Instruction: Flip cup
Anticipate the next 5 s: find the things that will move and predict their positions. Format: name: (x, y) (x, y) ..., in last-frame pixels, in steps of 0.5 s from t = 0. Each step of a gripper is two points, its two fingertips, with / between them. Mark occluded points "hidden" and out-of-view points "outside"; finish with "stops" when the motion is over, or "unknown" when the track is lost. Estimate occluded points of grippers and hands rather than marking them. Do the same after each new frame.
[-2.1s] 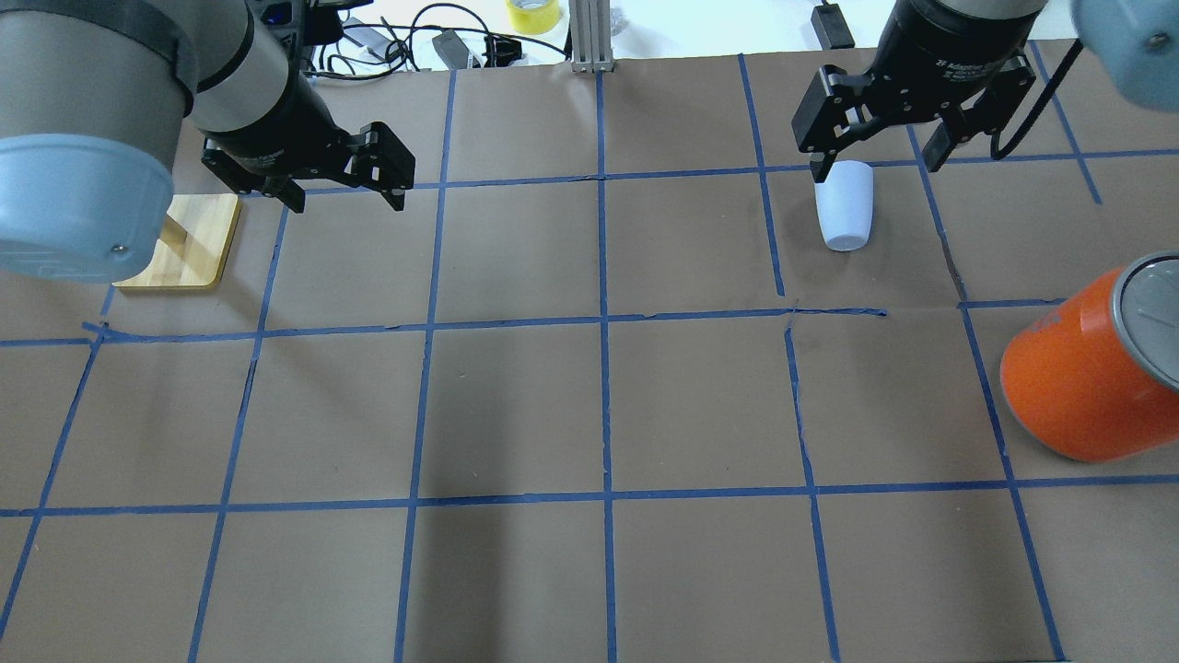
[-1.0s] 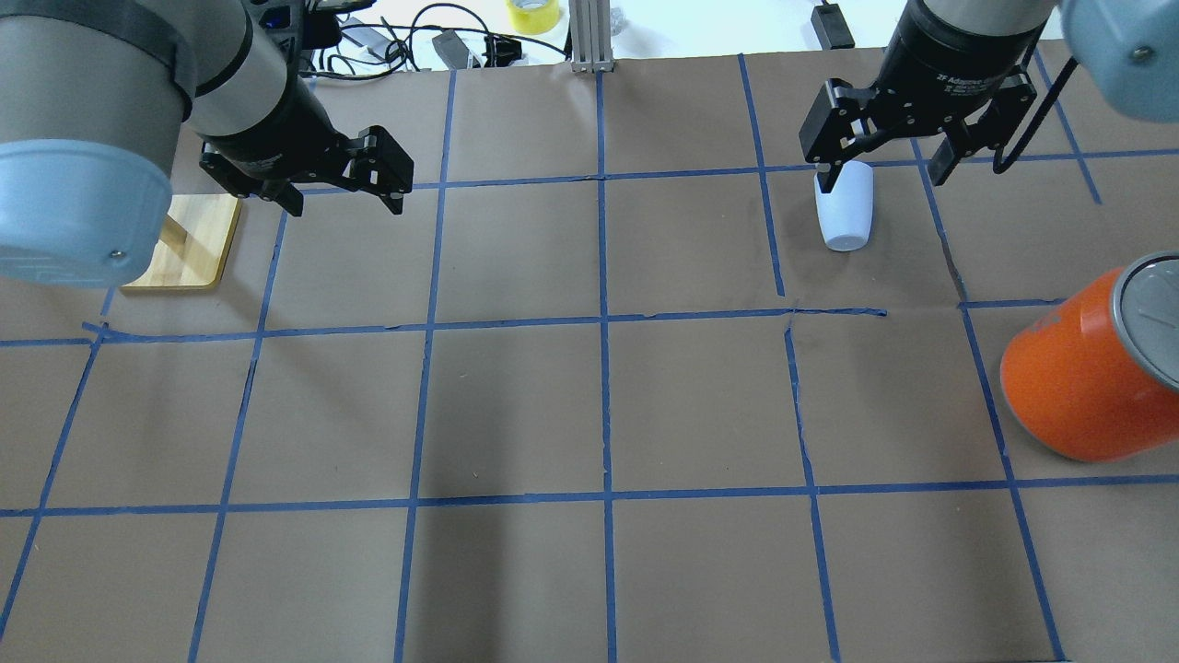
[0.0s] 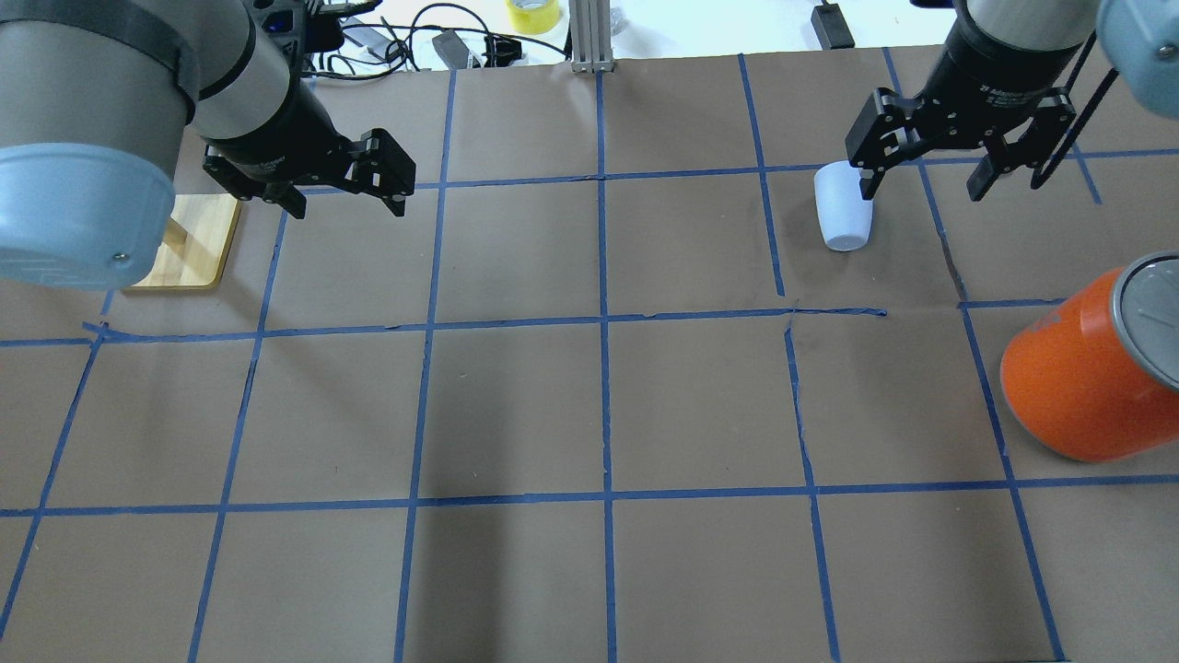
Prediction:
pale blue cup: (844, 204) (844, 204) (844, 204) (844, 204) (844, 204) (844, 204) (844, 204) (838, 197) (794, 181) hidden hidden
robot's right gripper: (869, 191)/(968, 192) (870, 177)/(963, 179) (847, 168)/(927, 171) (843, 183)/(913, 189) (832, 196)/(898, 205) (825, 201)/(888, 209) (818, 205)/(880, 213) (820, 189)/(874, 192) (766, 167)/(820, 160) (638, 185)/(685, 153) (581, 235)/(603, 184)

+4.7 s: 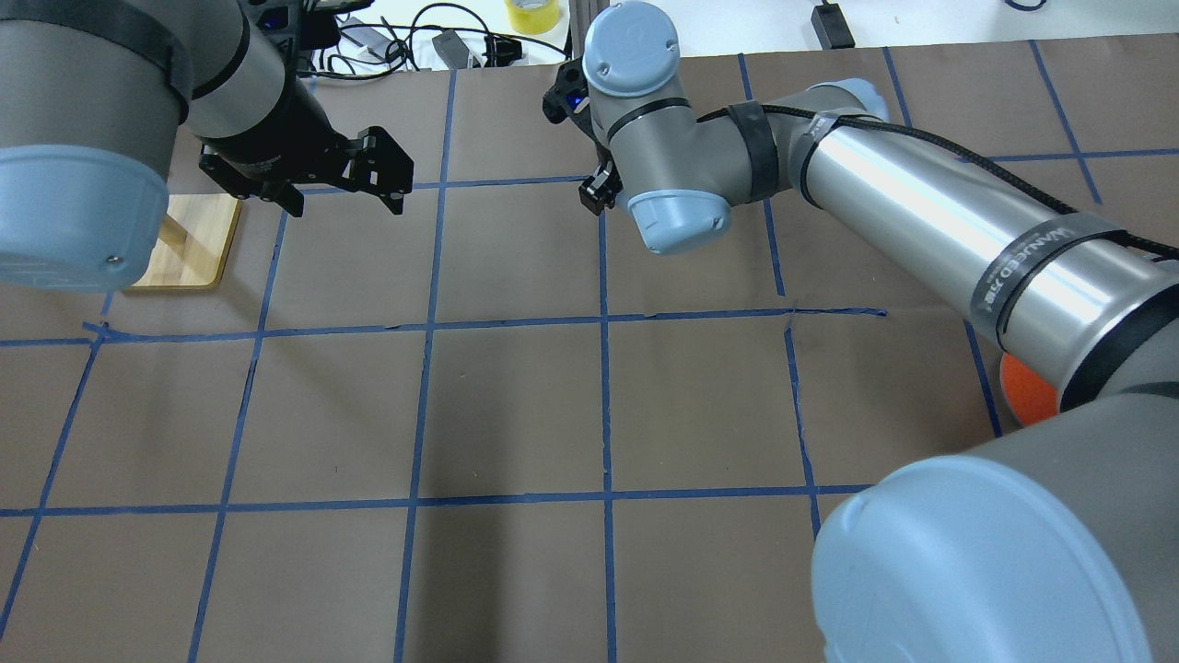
robot's left gripper: (306, 209)/(396, 205) (306, 209)/(396, 206) (307, 209)/(397, 206) (306, 210)/(396, 206) (301, 208)/(392, 205) (298, 206)/(389, 202) (297, 204)/(387, 199) (340, 215)/(419, 203) (422, 226)/(485, 208) (483, 242)/(533, 217) (485, 259)/(531, 232)
robot's right gripper: (609, 201)/(647, 159) (570, 252)/(581, 199) (547, 280)/(543, 227) (532, 301)/(526, 250) (531, 305)/(524, 254) (527, 302)/(520, 242) (521, 273)/(525, 208) (582, 251)/(623, 198) (725, 213)/(796, 186) (804, 189)/(890, 168) (816, 166)/(908, 151)

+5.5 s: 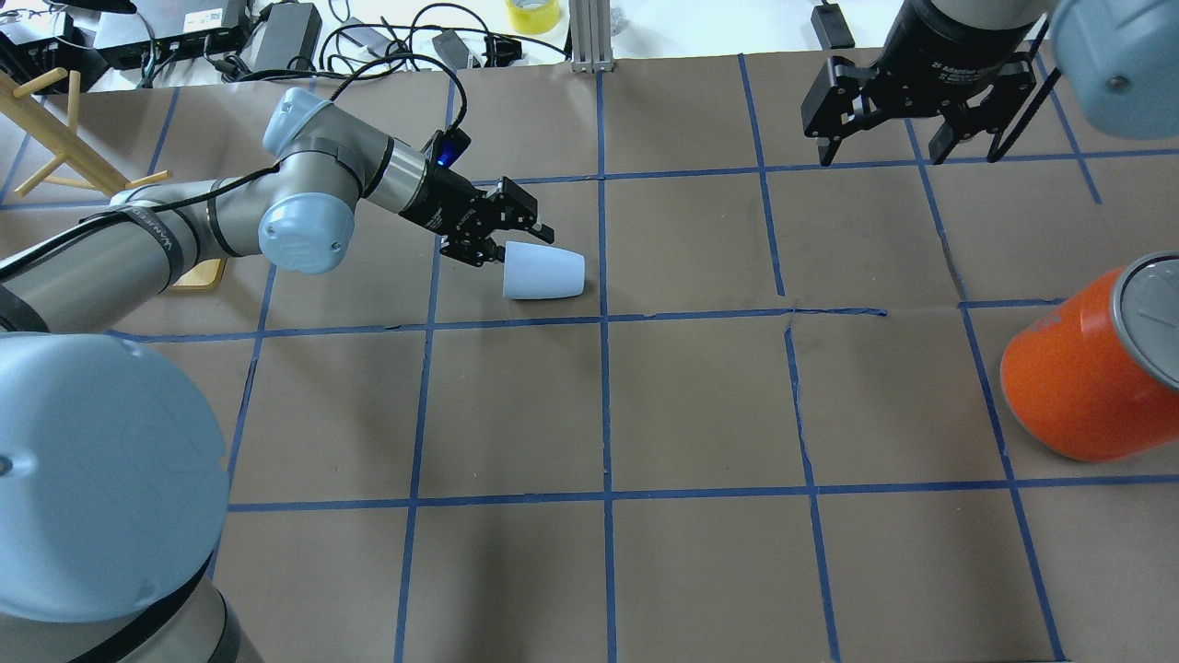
pale blue cup: (543, 273) (547, 269) (476, 226) (404, 196) (354, 194) (330, 212) (328, 226) (337, 229) stops
robot's left gripper: (521, 262)/(552, 236) (546, 248)/(550, 245) (506, 206)/(509, 204) (403, 178)/(407, 179) (380, 184)/(383, 185) (352, 209)/(355, 209) (350, 218)/(353, 219) (363, 222)/(366, 223) (349, 211)/(378, 214) (316, 170)/(389, 178) (293, 164)/(386, 170)

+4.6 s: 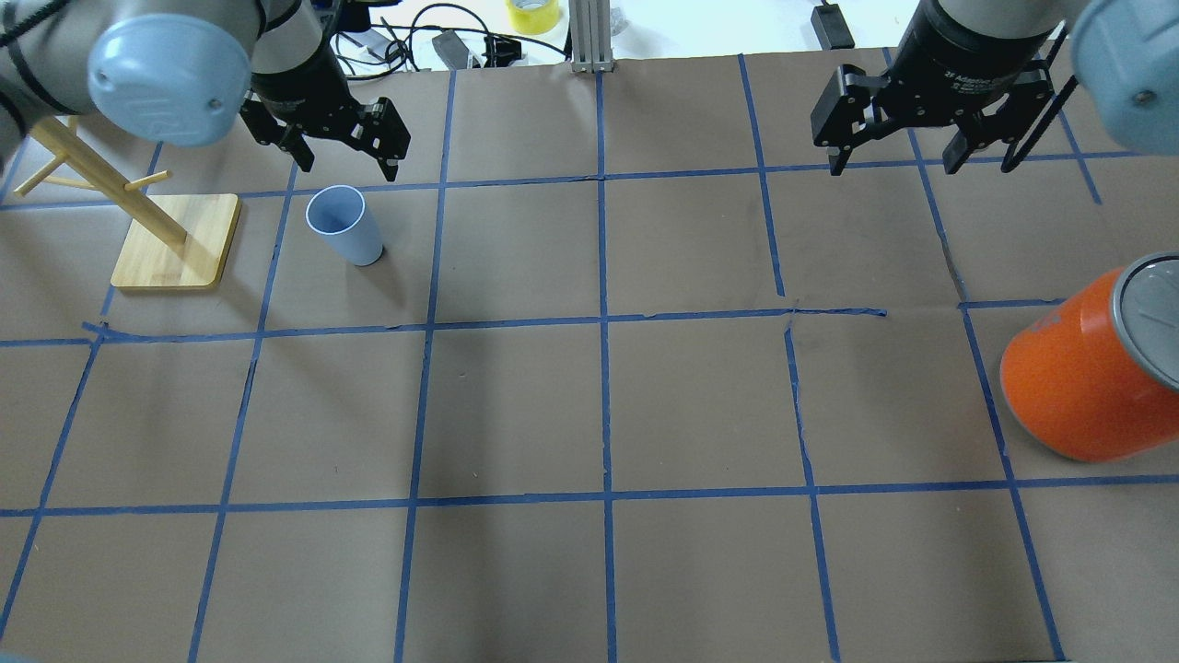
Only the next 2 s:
robot's left gripper: (313, 167)/(390, 175) (292, 169)/(387, 176) (294, 210)/(392, 219) stops

